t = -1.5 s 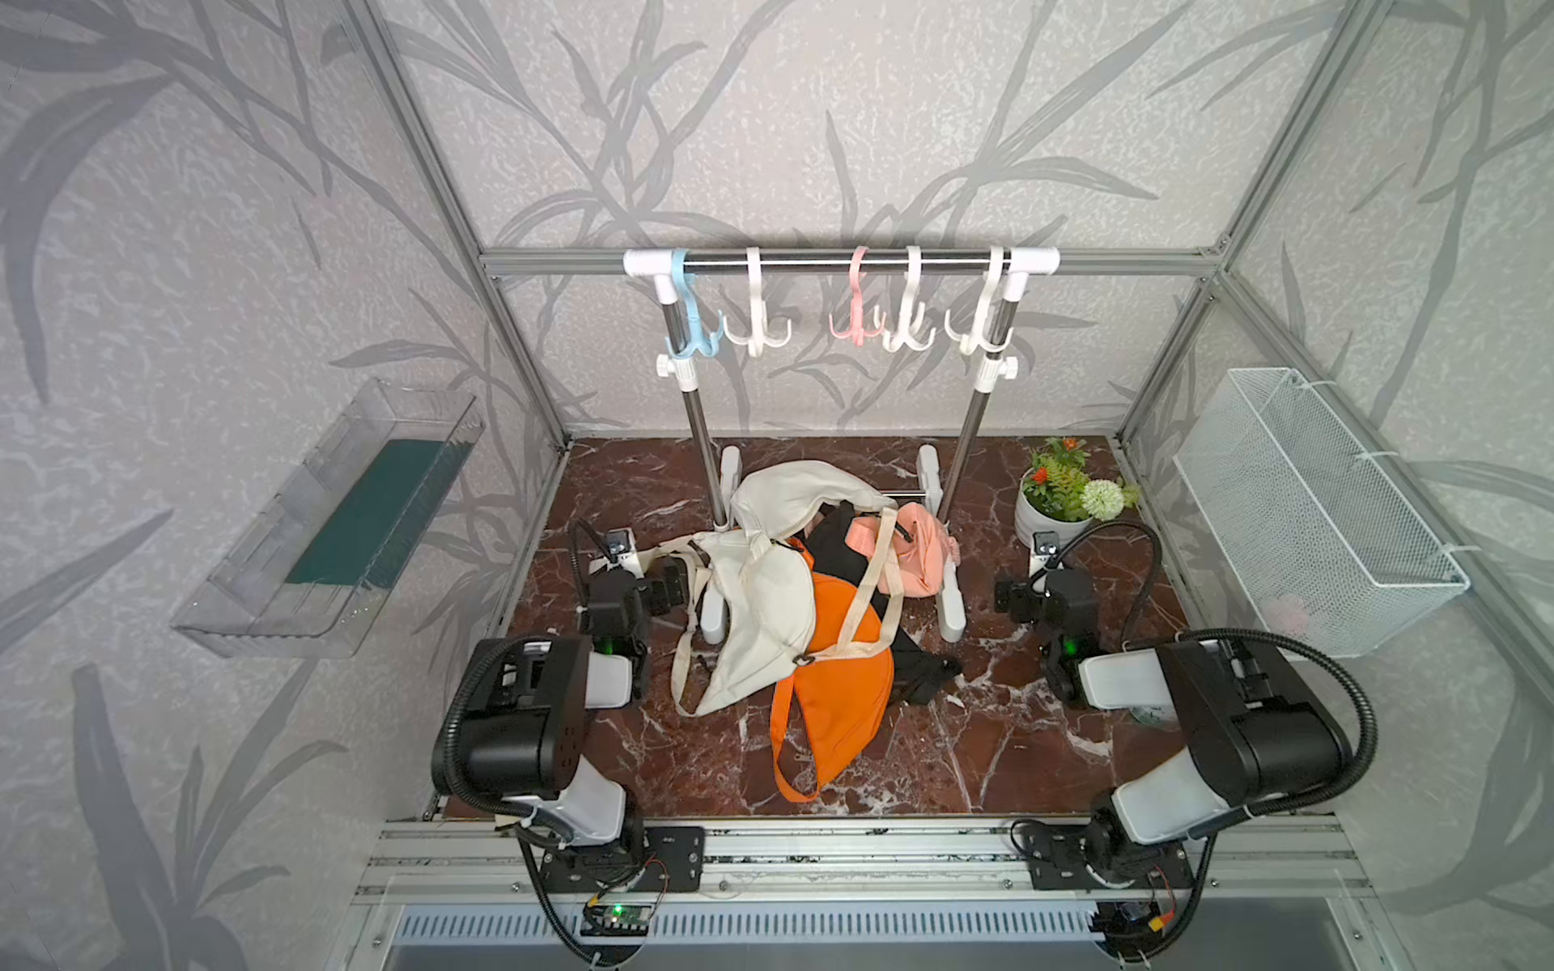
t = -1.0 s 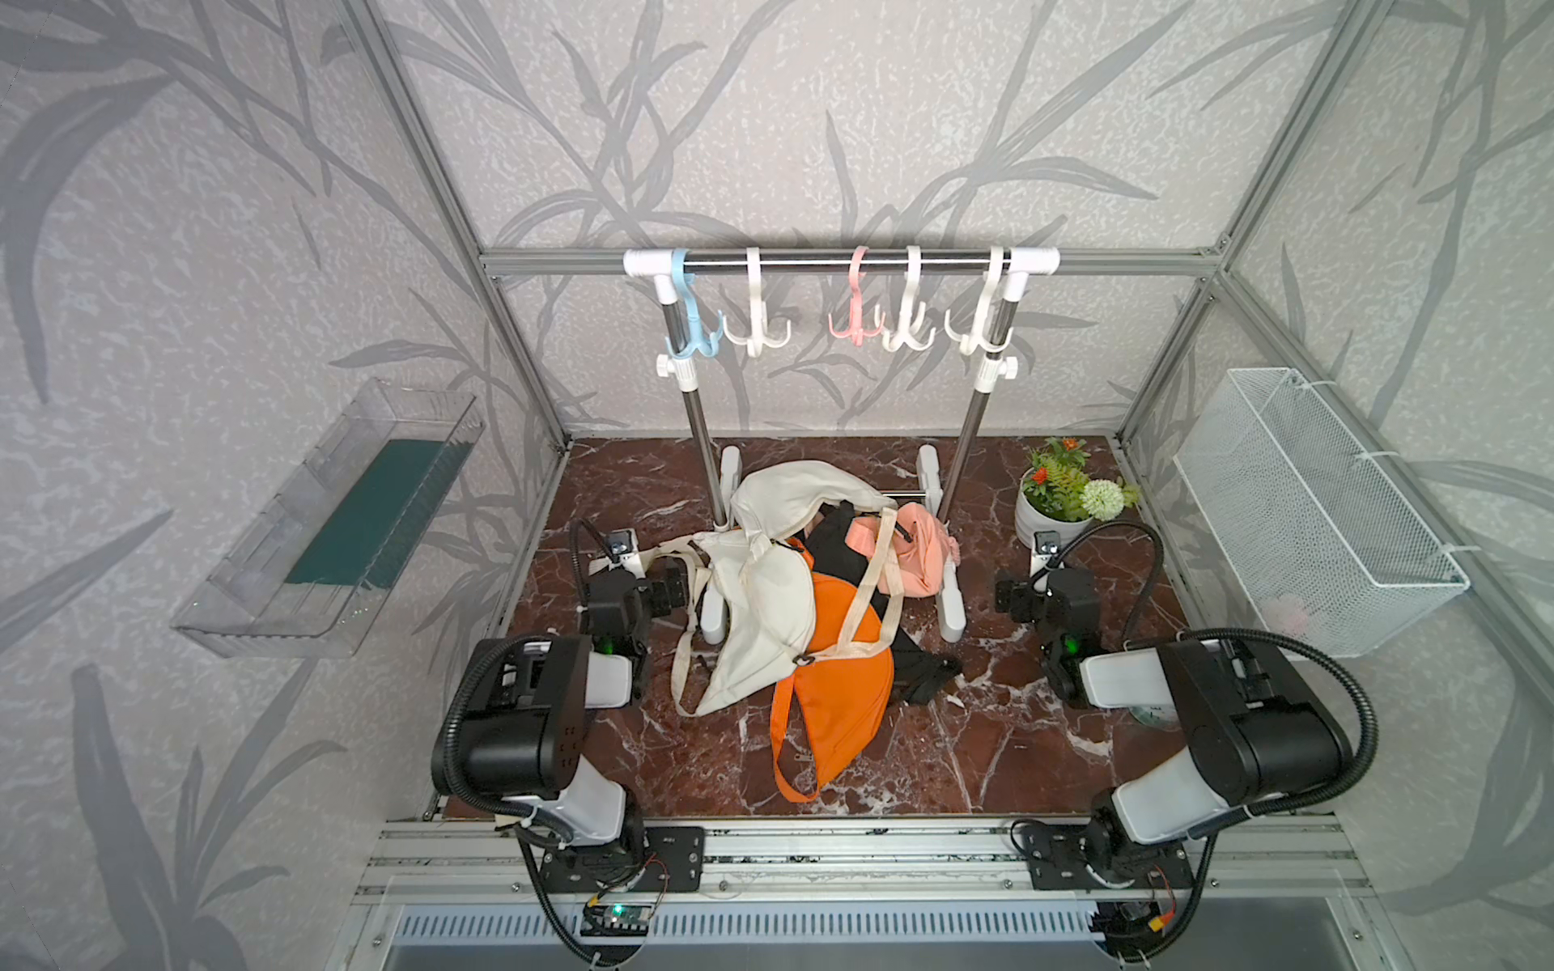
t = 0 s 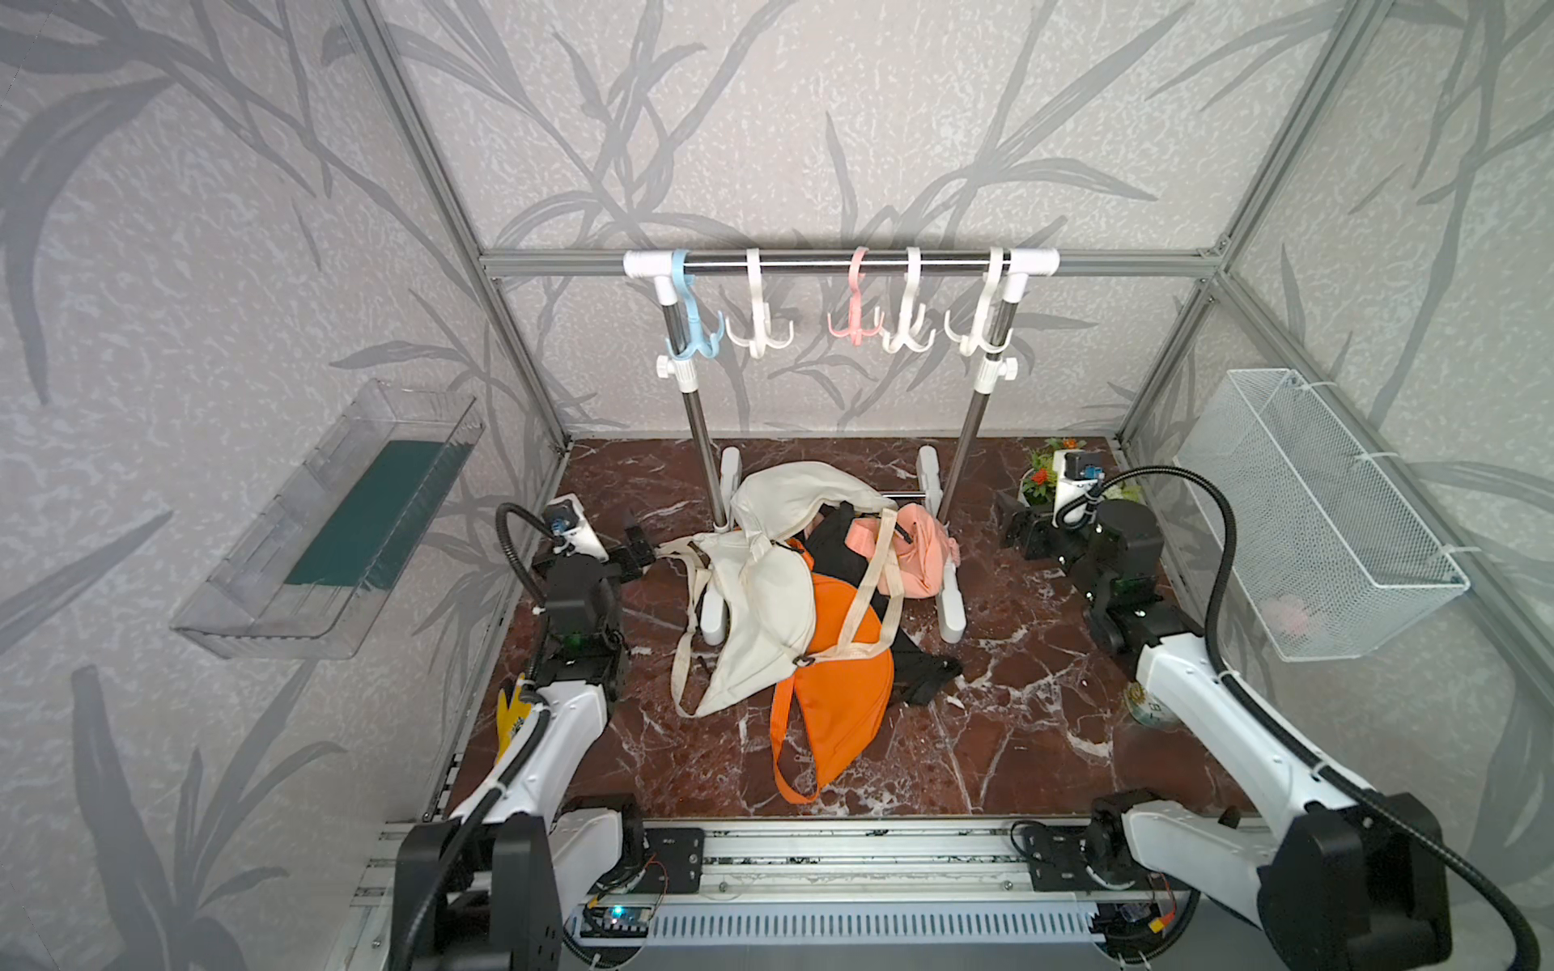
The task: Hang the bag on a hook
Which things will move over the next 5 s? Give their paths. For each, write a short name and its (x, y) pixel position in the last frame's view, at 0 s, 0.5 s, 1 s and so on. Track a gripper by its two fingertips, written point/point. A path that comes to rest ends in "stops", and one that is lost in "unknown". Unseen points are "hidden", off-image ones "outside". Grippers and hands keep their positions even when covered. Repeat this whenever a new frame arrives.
robot's left gripper: (563, 532)/(627, 511) (576, 530)/(636, 511) (588, 522)/(647, 508) (594, 515)/(653, 504) (664, 503)/(716, 526) (765, 501)/(803, 543) (816, 487)/(817, 488) (830, 453)/(831, 454) (841, 445)/(841, 446) (840, 445)/(840, 445) (844, 398)/(844, 398)
robot's right gripper: (993, 497)/(1051, 490) (836, 661)/(866, 616) (795, 692)/(812, 659) (806, 660)/(808, 657) (847, 551)/(850, 549) (848, 520)/(851, 518) (853, 513)/(855, 511) (855, 553)/(877, 537) (857, 570)/(894, 542) (826, 541)/(850, 526) (912, 445)/(914, 445)

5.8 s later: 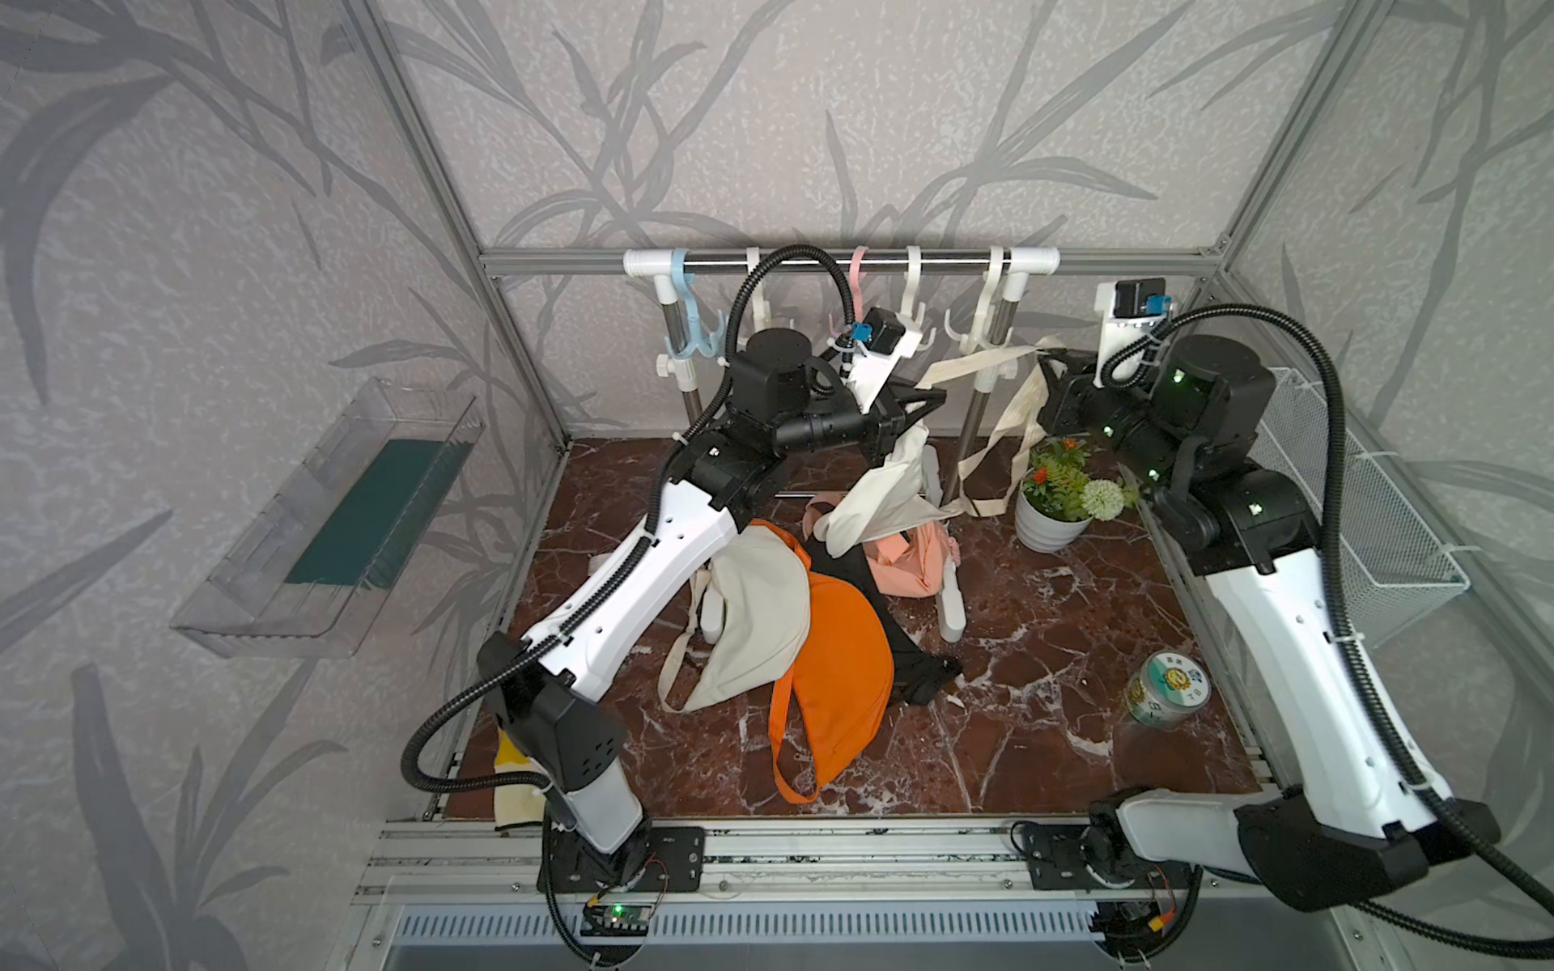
cream sling bag: (894, 493) (920, 495) (942, 496) (964, 498) (942, 494) (921, 491) (905, 489) (914, 497) (914, 502) (913, 506) (913, 519)
pink hook: (855, 301) (855, 301) (855, 301) (855, 301) (845, 301) (836, 301) (826, 301) (817, 301) stops
white hook: (908, 306) (908, 306) (908, 306) (908, 306) (906, 306) (905, 306) (903, 306) (903, 306) (903, 306) (905, 304) (875, 323)
robot's left gripper: (942, 396)/(943, 397) (986, 386)/(987, 387) (997, 379)/(998, 379) (993, 391)/(993, 391) (972, 399)/(972, 399) (957, 376)/(957, 376) (954, 375)/(954, 375) (955, 377)/(955, 377) (954, 383)/(955, 383) (957, 391)/(958, 391) (909, 389)/(943, 403)
robot's right gripper: (1044, 353)/(1047, 352) (1058, 327)/(1061, 327) (1026, 323)/(1028, 322) (1016, 349)/(1017, 349) (1003, 386)/(1004, 386) (1020, 372)/(1022, 372) (980, 368)/(983, 368) (981, 385)/(984, 385) (976, 397)/(977, 397) (970, 433)/(972, 432) (1002, 437)/(1036, 436)

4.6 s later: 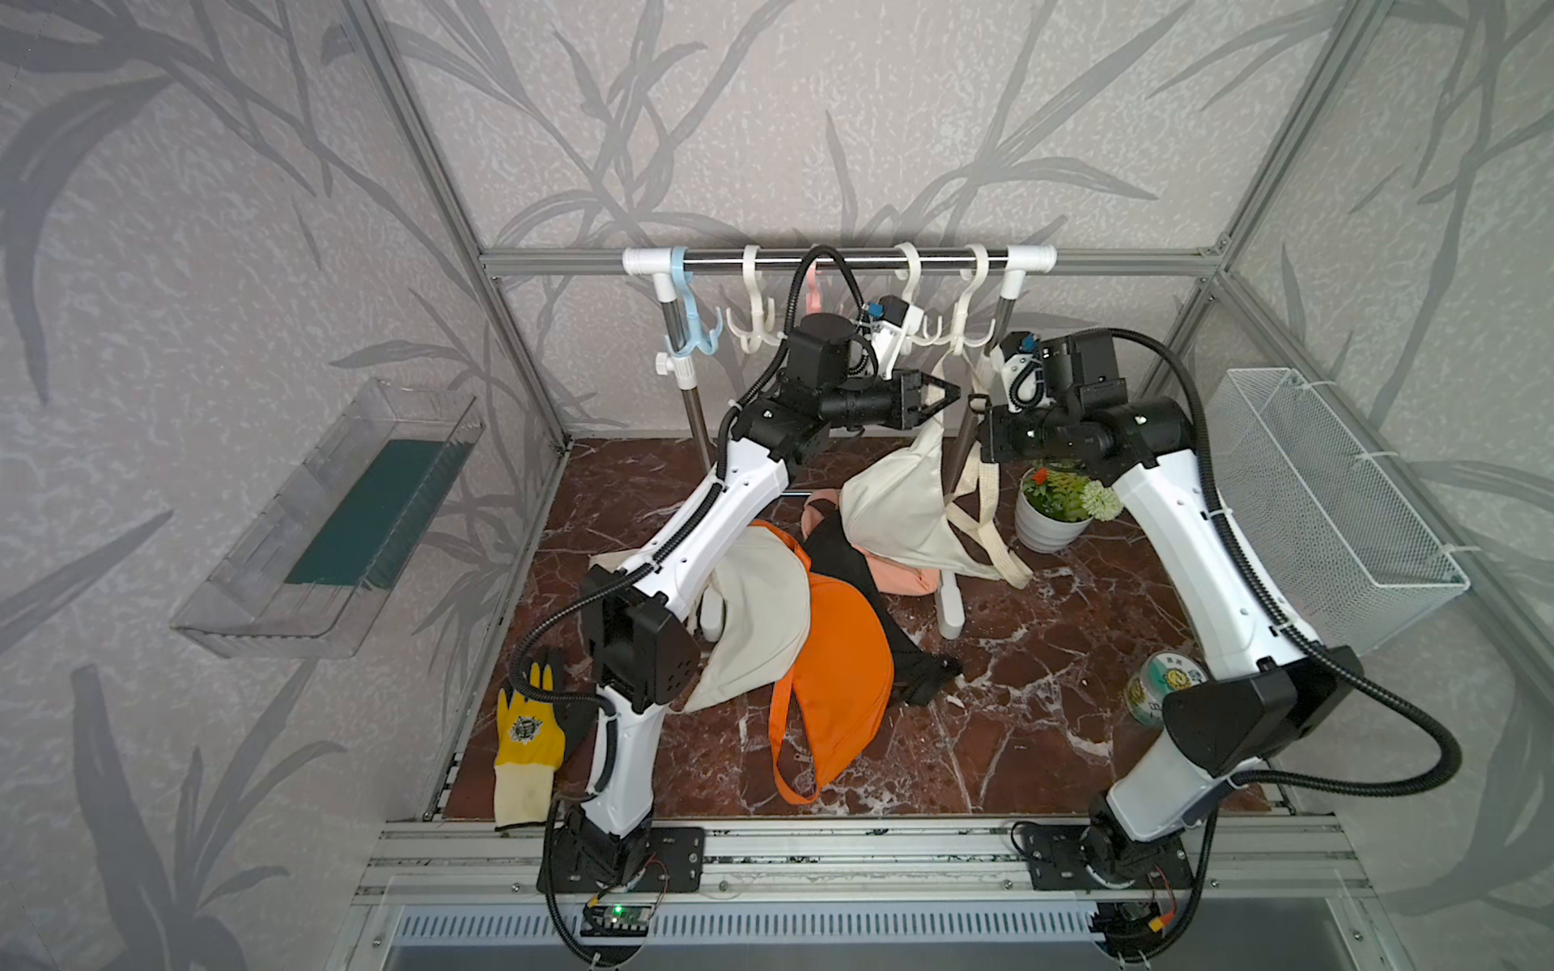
cream sling bag: (913, 507) (913, 522) (912, 534) (911, 546) stops
cream sling bag: (750, 617) (745, 631) (743, 641) (741, 651) stops
orange sling bag: (838, 675) (835, 687) (833, 698) (831, 709) stops
black bag: (879, 609) (877, 624) (875, 635) (872, 646) stops
pink bag: (901, 551) (891, 568) (886, 575) stops
white and steel rack: (838, 425) (838, 439) (837, 446) stops
blue hook: (692, 311) (690, 318) (684, 327) (679, 336) stops
white hook: (758, 308) (753, 318) (750, 327) (747, 336) stops
pink hook: (811, 301) (811, 311) (803, 320) (795, 329) stops
white hook: (906, 303) (867, 328) (855, 328) (843, 328) (836, 331) stops
white hook: (964, 306) (966, 318) (965, 327) (964, 336) stops
robot's left gripper: (955, 392)/(960, 392) (896, 391)/(932, 409) (862, 381)/(903, 404) (883, 369)/(923, 414) (880, 371)/(912, 425) (878, 388)/(905, 452) (872, 421)/(897, 489) (832, 434)/(869, 500) (743, 438)/(802, 481) (635, 513)/(692, 509) (625, 597)/(672, 572)
robot's right gripper: (976, 433)/(978, 432) (1005, 439)/(1045, 437) (977, 471)/(1024, 457) (944, 468)/(995, 453) (941, 465)/(994, 450) (941, 471)/(997, 455) (951, 473)/(1007, 459) (962, 490)/(1019, 473) (890, 600)/(929, 555) (797, 667)/(829, 629) (830, 653)/(866, 632)

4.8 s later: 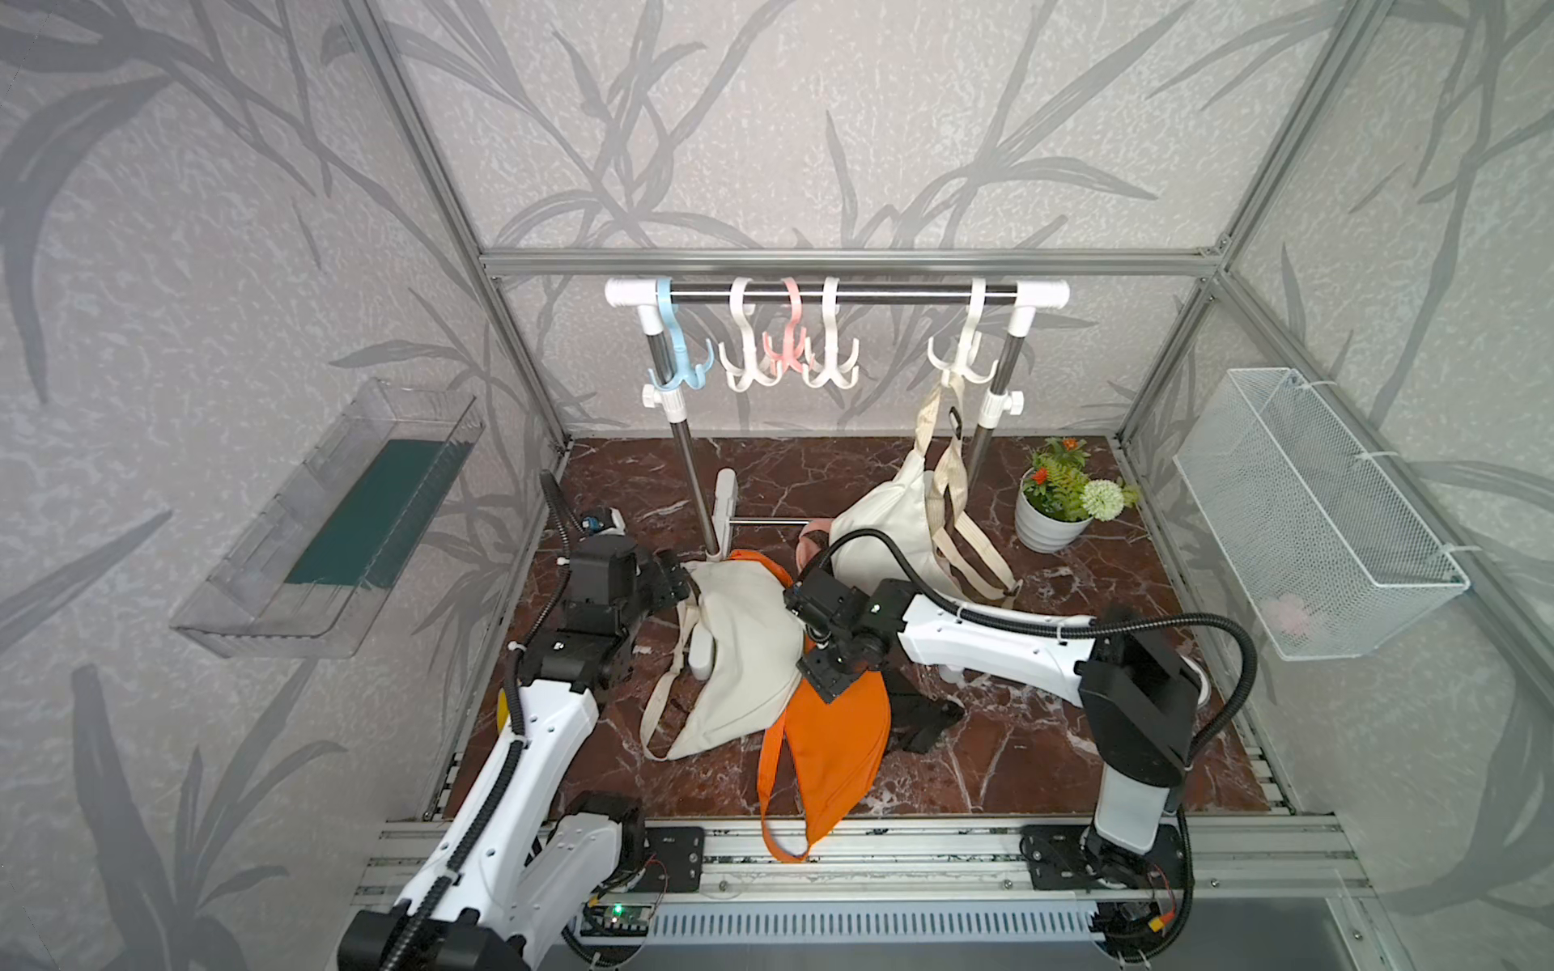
cream sling bag: (741, 655) (742, 664) (743, 670) (740, 669) (727, 664) (718, 673) (712, 671) (707, 663) (728, 652) (782, 631) (818, 640)
robot's left gripper: (622, 576)/(674, 558) (649, 625)/(691, 600) (657, 646)/(690, 624) (663, 621)/(664, 621) (637, 515)/(638, 515) (650, 507)/(651, 507) (650, 501)/(650, 500) (653, 500)/(654, 500) (638, 504)/(676, 491) (646, 484)/(695, 484) (723, 483)/(760, 519)
robot's right gripper: (813, 680)/(847, 652) (827, 632)/(863, 614) (815, 599)/(852, 581) (821, 590)/(859, 571) (783, 619)/(815, 586) (678, 676)/(706, 640) (621, 667)/(659, 638) (596, 612)/(639, 590) (667, 603)/(669, 602) (791, 508)/(792, 507) (817, 517)/(818, 515)

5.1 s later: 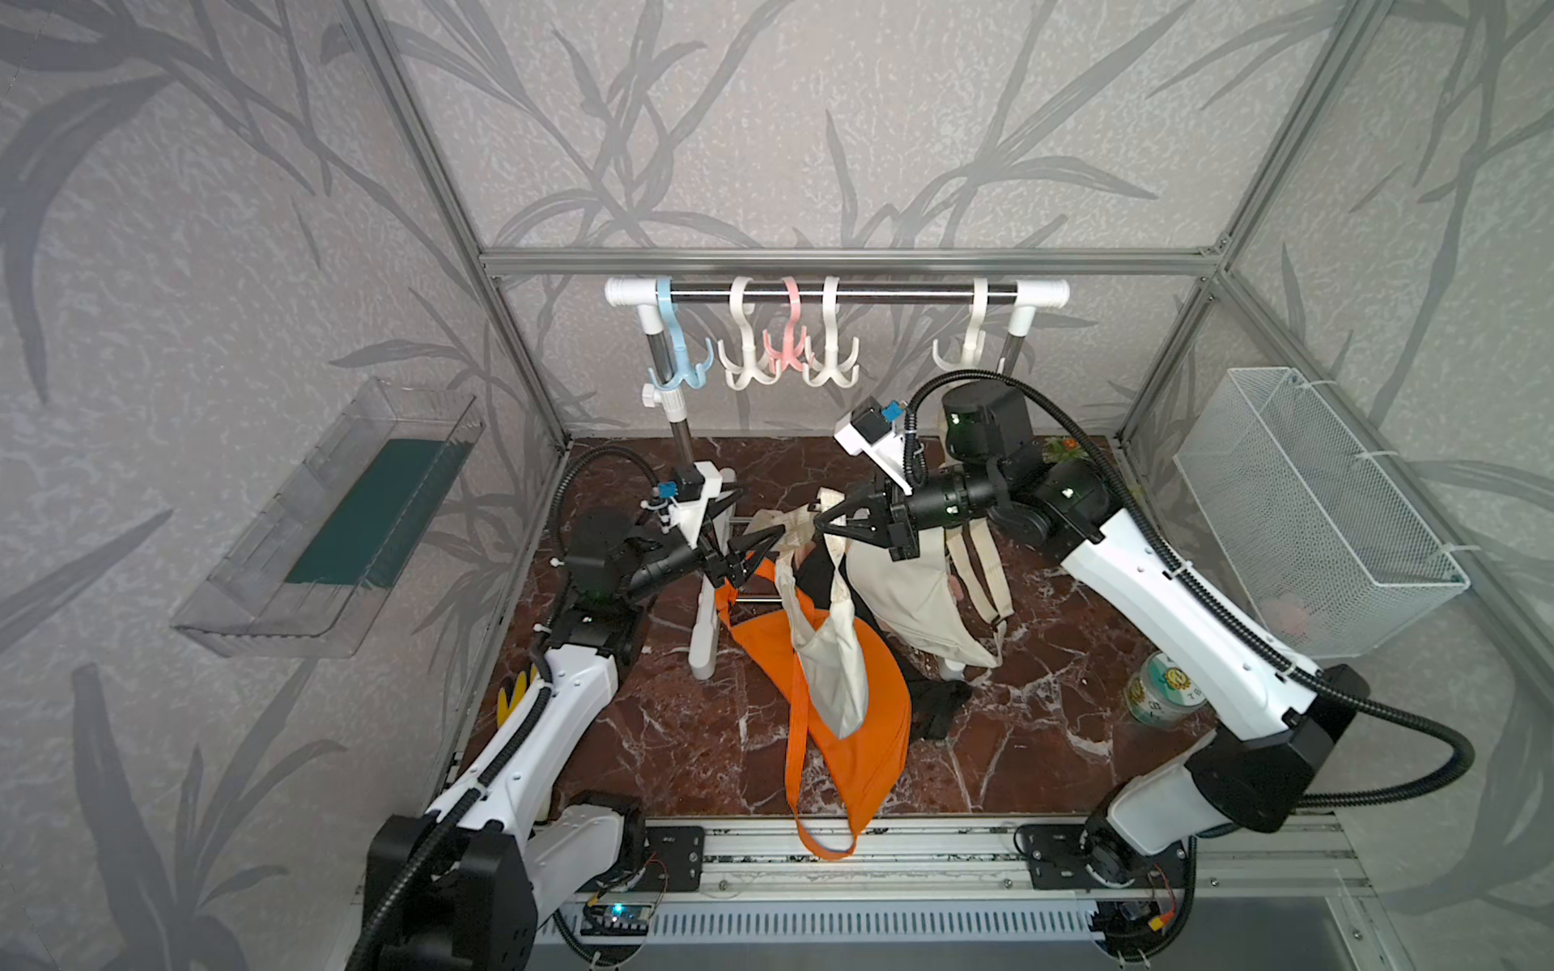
cream sling bag: (828, 643) (821, 651) (820, 651) (848, 590) (855, 561) (852, 528) (853, 512) (853, 516) (852, 526) (847, 554) (847, 559)
robot's left gripper: (752, 489)/(784, 530) (806, 508)/(825, 551) (822, 501)/(823, 502) (779, 461)/(780, 461) (772, 444)/(772, 445) (792, 412)/(794, 412) (800, 394)/(801, 394) (806, 392)/(807, 392) (810, 407)/(811, 408) (806, 441)/(830, 450) (794, 472)/(848, 510)
robot's right gripper: (817, 525)/(817, 524) (817, 534)/(817, 532) (824, 545)/(824, 543) (880, 504)/(882, 503) (896, 456)/(898, 455) (900, 390)/(902, 390) (899, 355)/(901, 355) (882, 345)/(884, 344) (872, 366)/(874, 365) (875, 396)/(888, 391) (856, 461)/(902, 433)

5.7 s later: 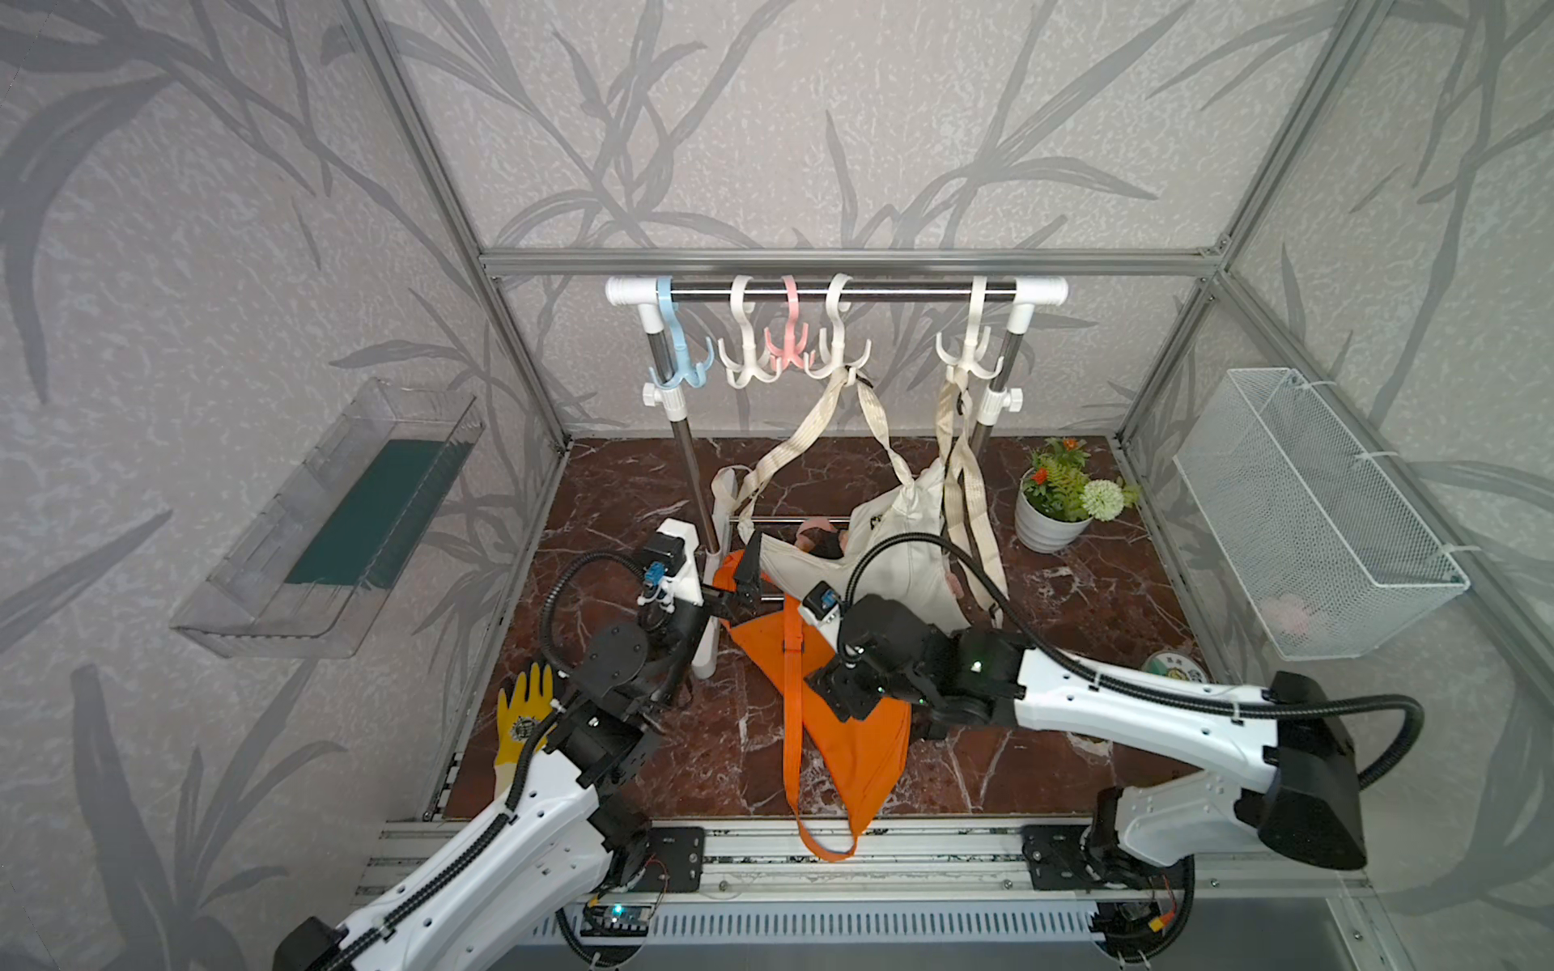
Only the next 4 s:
robot's left gripper: (690, 511)/(760, 530) (623, 535)/(698, 536) (612, 546)/(687, 545) (665, 542)/(735, 560) (737, 558)/(781, 607) (786, 562)/(815, 609) (792, 552)/(793, 553) (783, 534)/(784, 535) (757, 527)/(758, 527)
robot's right gripper: (809, 677)/(845, 640) (780, 700)/(819, 672) (798, 679)/(800, 678) (800, 626)/(801, 625) (821, 587)/(822, 585) (813, 597)/(814, 595) (813, 607)/(814, 606) (782, 703)/(810, 666) (809, 644)/(811, 643)

